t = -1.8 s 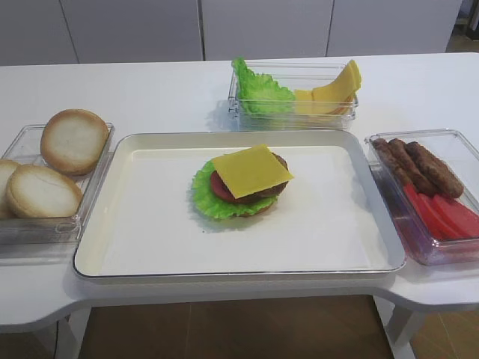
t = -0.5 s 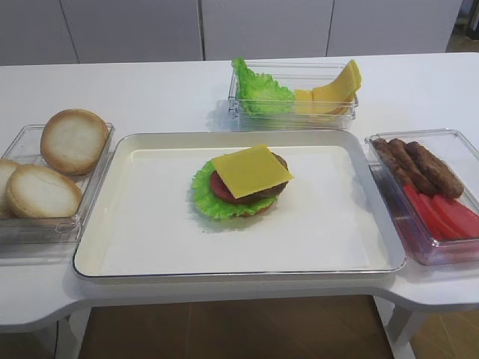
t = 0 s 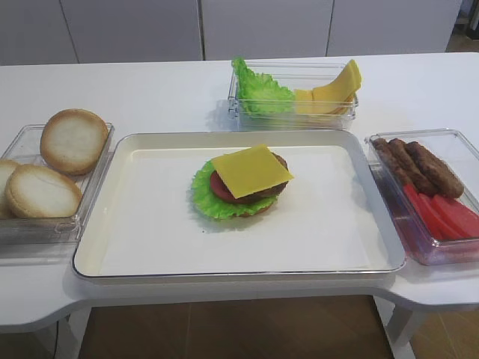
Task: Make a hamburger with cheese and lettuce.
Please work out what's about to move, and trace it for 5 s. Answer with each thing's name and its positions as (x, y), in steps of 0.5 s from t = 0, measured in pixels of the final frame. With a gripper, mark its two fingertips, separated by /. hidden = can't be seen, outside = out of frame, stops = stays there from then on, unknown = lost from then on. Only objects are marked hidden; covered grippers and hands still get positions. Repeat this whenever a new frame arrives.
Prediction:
robot's left gripper: outside outside outside/(2, 174) outside outside outside outside outside outside outside outside

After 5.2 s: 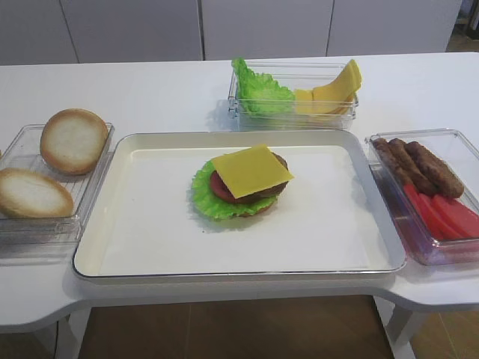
sesame top bun: hidden hidden (26, 95) (110, 98) (194, 101) hidden hidden hidden hidden hidden hidden
robot's left gripper: outside outside outside (93, 83)/(109, 93) (196, 69)/(207, 81) (245, 86)/(253, 98) (251, 107)/(258, 119) (248, 107)/(254, 119) (243, 106)/(250, 118) (246, 106)/(252, 119) (273, 89)/(277, 103)

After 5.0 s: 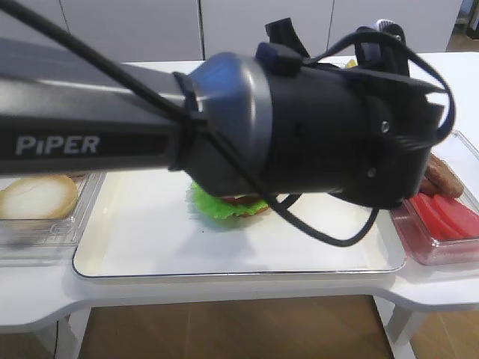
sesame top bun: hidden hidden (289, 122) (273, 120) (270, 126) (267, 129) (260, 133) (251, 138) (253, 143) (253, 147) (253, 151)
robot's left gripper: (275, 87)/(280, 101) (293, 87)/(297, 101) (294, 89)/(298, 103) (282, 84)/(285, 97) (278, 94)/(281, 106) (276, 98)/(279, 111) (272, 102)/(274, 115) (254, 110)/(256, 123) (258, 115)/(260, 127) (257, 119)/(259, 131) (255, 121)/(258, 134)

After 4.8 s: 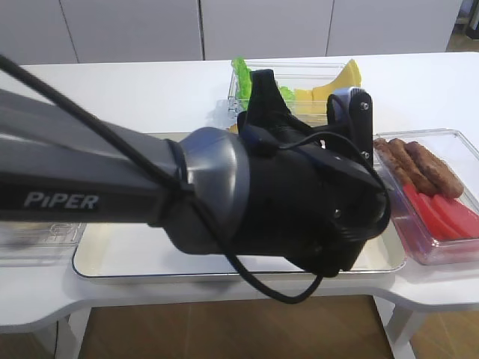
sesame top bun: (252, 150) (254, 153) (254, 155) (254, 158) (252, 163) (251, 165) hidden hidden hidden hidden hidden
robot's left gripper: (255, 121)/(258, 133) (258, 124)/(261, 136) (257, 128)/(260, 140) (261, 131)/(264, 148) (256, 144)/(262, 166) (254, 149)/(261, 173) (251, 150)/(261, 180) (249, 151)/(261, 186) (249, 150)/(262, 189) (248, 152)/(264, 197) (248, 152)/(264, 197)

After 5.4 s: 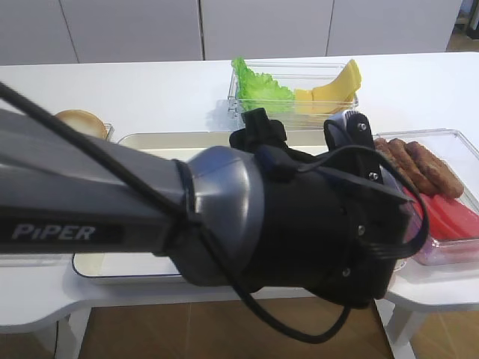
robot's left gripper: (249, 147)/(266, 192) (249, 145)/(267, 190) (250, 146)/(270, 196) (257, 152)/(277, 204) (266, 147)/(289, 203) (200, 89)/(241, 135) (116, 71)/(167, 100) (66, 65)/(120, 87) outside/(2, 113) outside outside

